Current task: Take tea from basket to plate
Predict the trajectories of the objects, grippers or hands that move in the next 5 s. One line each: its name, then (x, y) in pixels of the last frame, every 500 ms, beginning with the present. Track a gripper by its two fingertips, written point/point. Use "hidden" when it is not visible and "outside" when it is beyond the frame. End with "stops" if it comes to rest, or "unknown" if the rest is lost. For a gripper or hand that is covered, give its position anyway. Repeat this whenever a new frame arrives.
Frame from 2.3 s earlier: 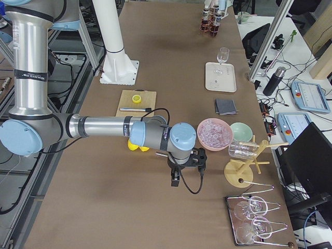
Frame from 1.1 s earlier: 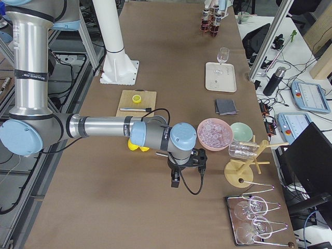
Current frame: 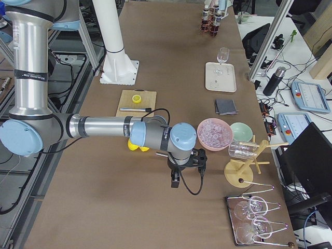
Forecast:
copper wire basket: (211, 23) (209, 21) (208, 20) (207, 18) (204, 22) (193, 38) (184, 52) (179, 56) (175, 61) stops
tea bottle: (216, 24) (215, 23) (213, 22) (213, 20) (211, 24) (200, 42) (191, 58) (186, 62) (181, 67) stops
tea bottle: (205, 19) (204, 17) (202, 16) (202, 14) (199, 18) (188, 35) (178, 50) (174, 55) (169, 60) hidden hidden
tea bottle: (214, 17) (212, 15) (211, 13) (210, 11) (209, 15) (199, 31) (191, 46) (187, 50) (183, 54) stops
left gripper: (175, 187)/(175, 183) (175, 187)/(175, 183) (175, 187)/(175, 183) (175, 187)/(175, 183) (176, 186)/(177, 181) (181, 182)/(181, 176) (188, 173)/(187, 167) (206, 140)/(203, 134) (225, 106)/(219, 102) (214, 91)/(208, 86) (204, 75)/(198, 71)
right gripper: outside outside outside outside outside outside (187, 21)/(191, 21) (182, 27)/(186, 27) (177, 32)/(181, 32) stops

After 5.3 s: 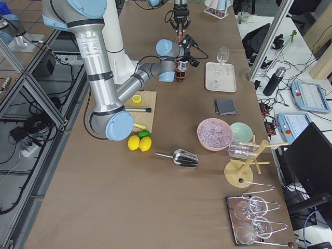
left gripper: (197, 65)/(190, 61) (192, 62)/(188, 57) (187, 60)/(186, 54) (183, 58)/(184, 52) (184, 58)/(185, 52) (185, 58)/(185, 53) (186, 58)/(184, 53) (186, 58)/(184, 53) (186, 57)/(184, 53) (186, 56)/(184, 53) (188, 54)/(186, 51)

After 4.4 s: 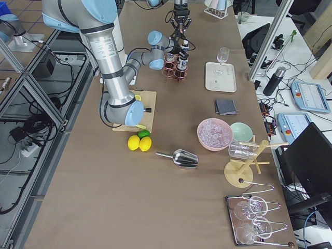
copper wire basket: (175, 62) (176, 62) (176, 62) (176, 62) (178, 61) (184, 59) (190, 56) (196, 48) (201, 36) (205, 26) (209, 24)
tea bottle: (182, 66) (183, 65) (185, 61) (188, 56) (193, 55) (204, 62) (215, 68) (220, 72) (221, 73) stops
tea bottle: (170, 60) (170, 59) (171, 59) (171, 59) (171, 59) hidden hidden hidden hidden (200, 23) (204, 22)
tea bottle: (183, 54) (183, 54) (183, 54) (183, 54) (183, 54) hidden hidden hidden hidden (206, 18) (212, 17)
left gripper: (186, 57)/(184, 53) (188, 54)/(186, 51) (191, 50)/(188, 47) (194, 44)/(192, 42) (200, 42)/(197, 40) (211, 49)/(208, 46) (222, 56)/(218, 53) (226, 60)/(223, 57) (227, 62)/(223, 59) stops
right gripper: (179, 33)/(183, 33) (179, 33)/(183, 33) (179, 33)/(183, 33) (179, 33)/(183, 33) (180, 32)/(184, 32) (183, 28)/(188, 28) (187, 25)/(191, 25) outside outside outside outside

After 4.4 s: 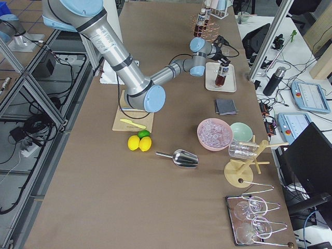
copper wire basket: (204, 26) (208, 24) (211, 22) stops
tea bottle: (200, 23) (203, 22) (207, 21) stops
tea bottle: (205, 18) (210, 18) (216, 17) stops
left gripper: (227, 63)/(224, 61) (228, 64)/(223, 61) (228, 64)/(223, 61) (223, 70)/(218, 66) (207, 85)/(204, 81) (194, 102)/(192, 97) (190, 129)/(189, 123) (186, 152)/(187, 146) (184, 167)/(184, 160) (181, 173)/(182, 168) (179, 180)/(179, 175)

